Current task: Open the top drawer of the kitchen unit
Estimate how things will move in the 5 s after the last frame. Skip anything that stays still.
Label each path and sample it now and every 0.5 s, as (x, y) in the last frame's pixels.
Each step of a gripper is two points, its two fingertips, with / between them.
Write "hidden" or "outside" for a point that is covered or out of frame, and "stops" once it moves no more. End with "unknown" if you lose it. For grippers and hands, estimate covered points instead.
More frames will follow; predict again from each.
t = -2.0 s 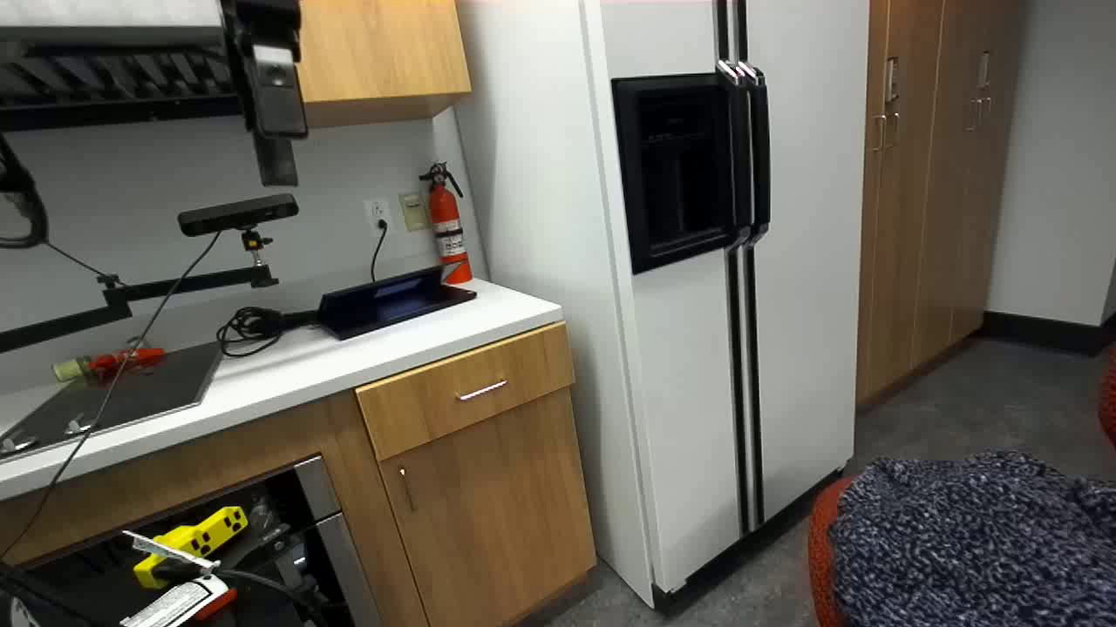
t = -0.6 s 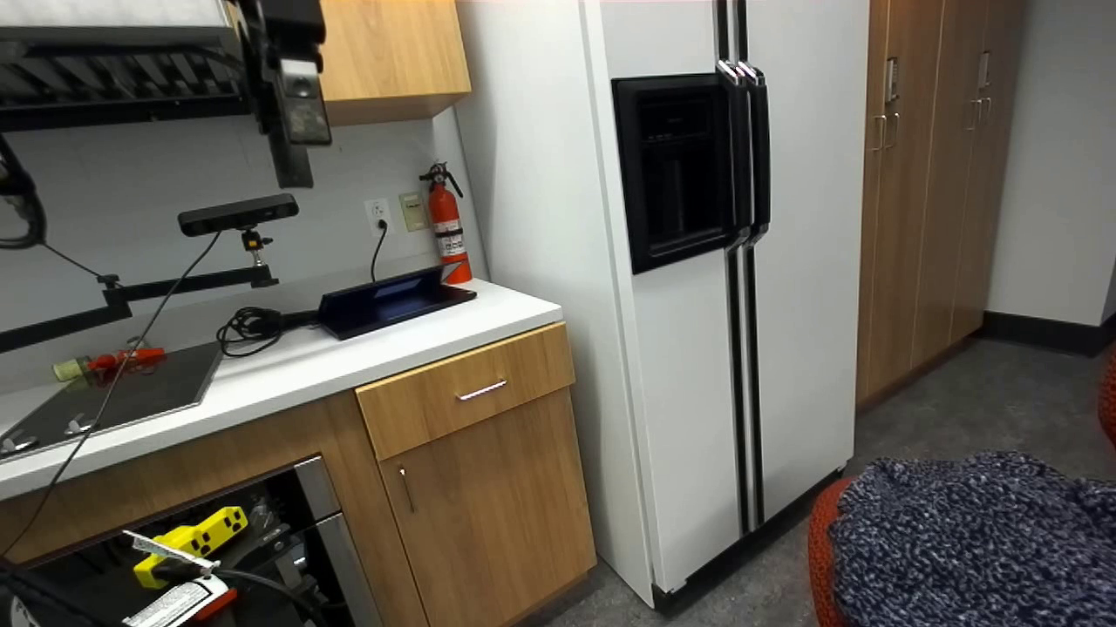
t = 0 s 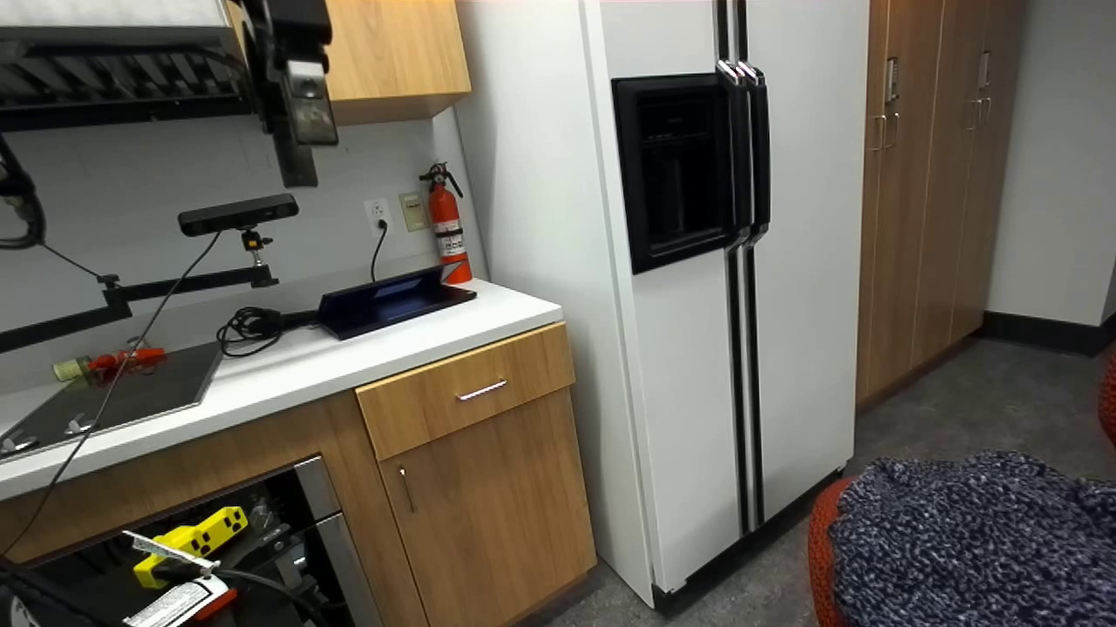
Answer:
gripper: (316, 142)/(303, 183) (328, 141)/(312, 182) (342, 153)/(324, 184) (342, 153)/(324, 184) (343, 152)/(324, 185) (350, 151)/(331, 185) (321, 163)/(304, 197) (283, 163)/(267, 209) (297, 163)/(276, 208) (331, 146)/(305, 195) (500, 82)/(455, 128)

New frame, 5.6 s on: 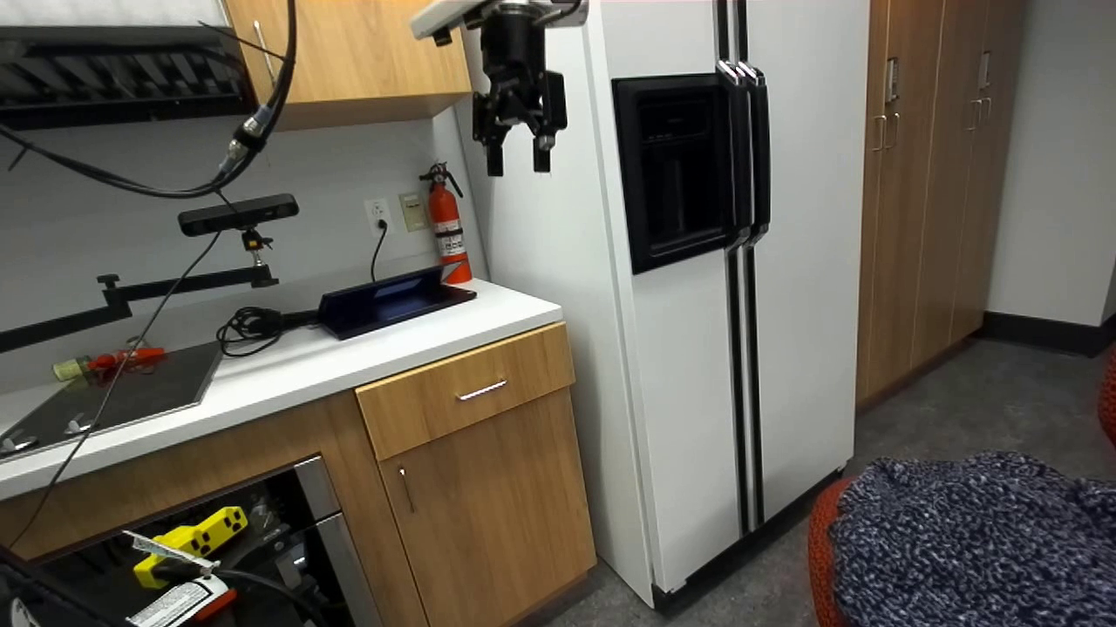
gripper: (543, 172)/(500, 176) (538, 199)/(496, 200) (549, 221)/(508, 219) (541, 303)/(504, 290) (516, 334)/(480, 317) (522, 345)/(490, 324) (528, 376)/(500, 352) (521, 385)/(494, 360) (514, 397)/(487, 370) (511, 411)/(485, 382) (511, 417)/(485, 388)

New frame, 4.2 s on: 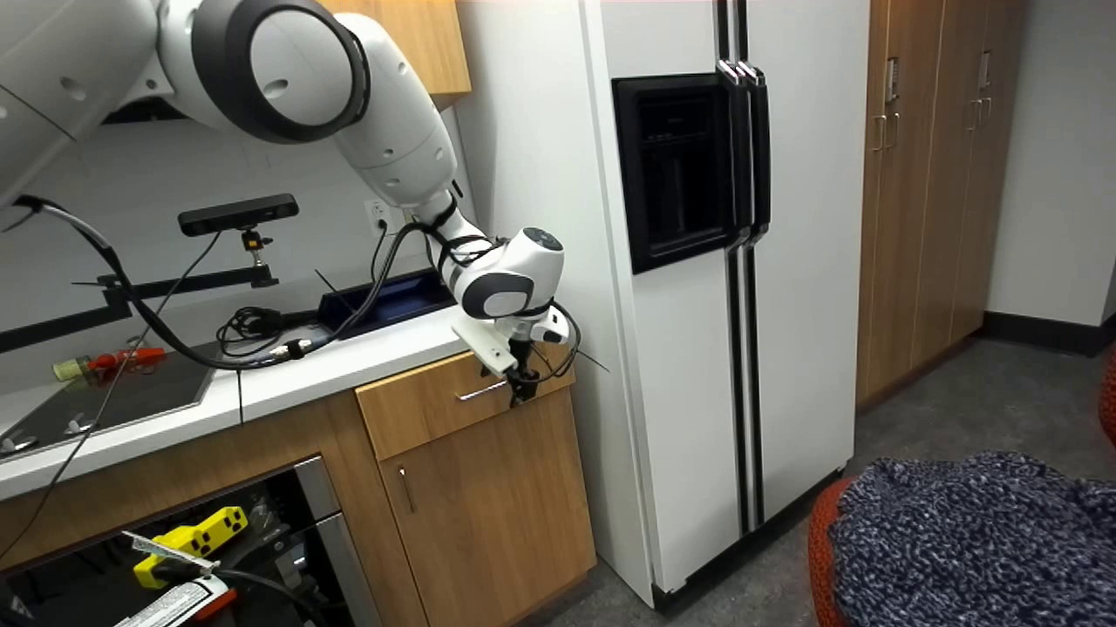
wooden drawer with metal handle: (467, 388) (467, 388) (467, 388) (475, 397) (482, 404) (484, 407) (487, 410) stops
gripper: (513, 404)/(486, 376) (510, 412)/(484, 384) (511, 421)/(486, 391) (526, 433)/(499, 404) (541, 448)/(514, 417) (525, 417)/(497, 386) (517, 370)/(485, 343) (497, 327)/(479, 315) (483, 345)/(483, 344) (489, 371)/(488, 370) (504, 382)/(504, 382)

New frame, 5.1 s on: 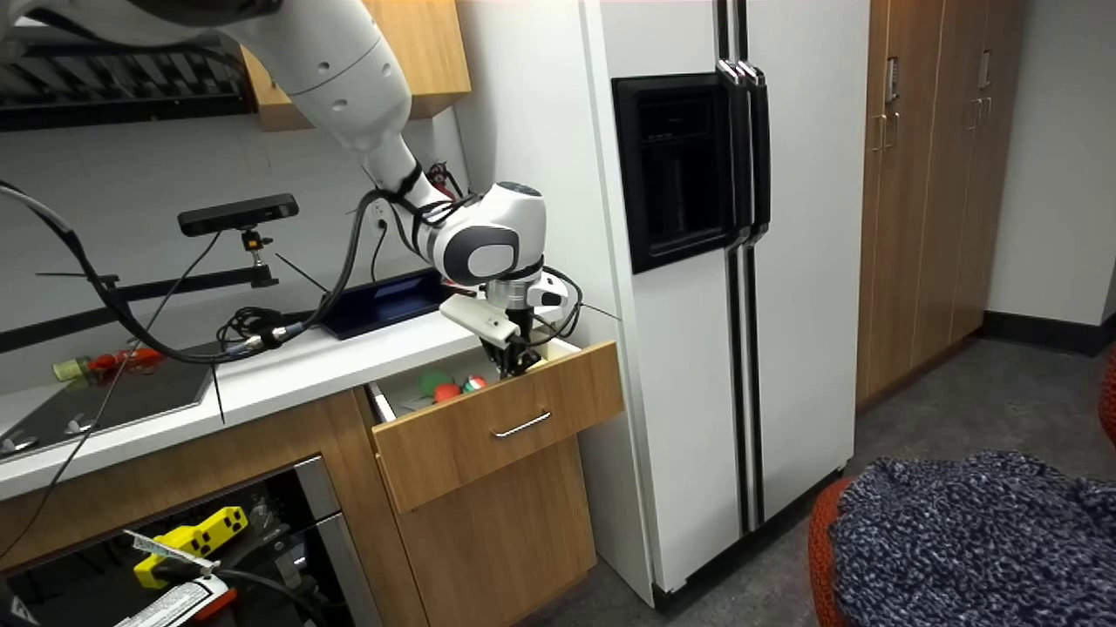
wooden drawer with metal handle: (493, 416) (507, 430) (525, 449) (536, 461) stops
gripper: (506, 385)/(506, 385) (528, 405)/(528, 405) (542, 434)/(541, 434) (537, 449)/(536, 449) (535, 468)/(535, 468) (532, 483)/(531, 483) (546, 489)/(546, 489) (558, 399)/(558, 399) (531, 307)/(531, 307) (510, 278)/(510, 278) (480, 276)/(479, 276)

